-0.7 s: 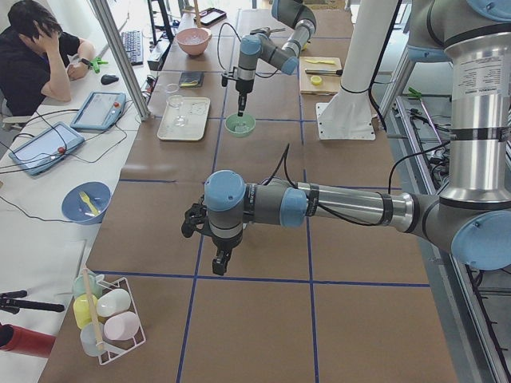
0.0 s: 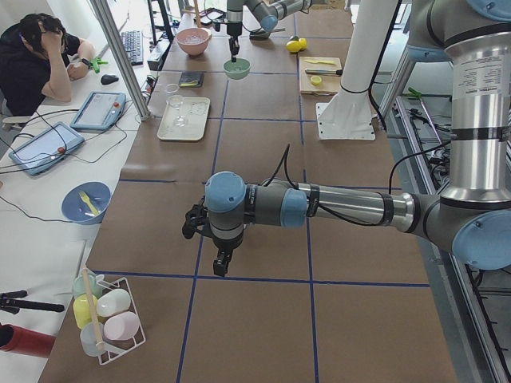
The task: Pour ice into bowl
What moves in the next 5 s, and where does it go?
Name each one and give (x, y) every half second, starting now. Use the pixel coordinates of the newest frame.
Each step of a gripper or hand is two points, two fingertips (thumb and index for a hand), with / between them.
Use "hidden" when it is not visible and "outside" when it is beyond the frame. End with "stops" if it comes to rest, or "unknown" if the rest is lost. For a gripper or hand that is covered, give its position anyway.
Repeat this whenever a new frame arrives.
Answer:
small green bowl: (236, 69) (244, 63) (251, 58) (255, 55) stops
human hand on the left: (60, 34)/(46, 28) (65, 35)/(55, 28) (70, 36)/(63, 28) (72, 37)/(67, 28) (72, 37)/(67, 28) (72, 37)/(66, 28) (70, 36)/(64, 27) (63, 33)/(57, 25) (56, 30)/(50, 23) (50, 27)/(42, 21) (43, 29)/(36, 24)
robot's right gripper: (234, 64)/(234, 63) (245, 50)/(245, 50) (252, 50)/(252, 50) (252, 51)/(251, 50) (247, 39)/(244, 34) (249, 14)/(246, 7) (261, 10)/(260, 3) stops

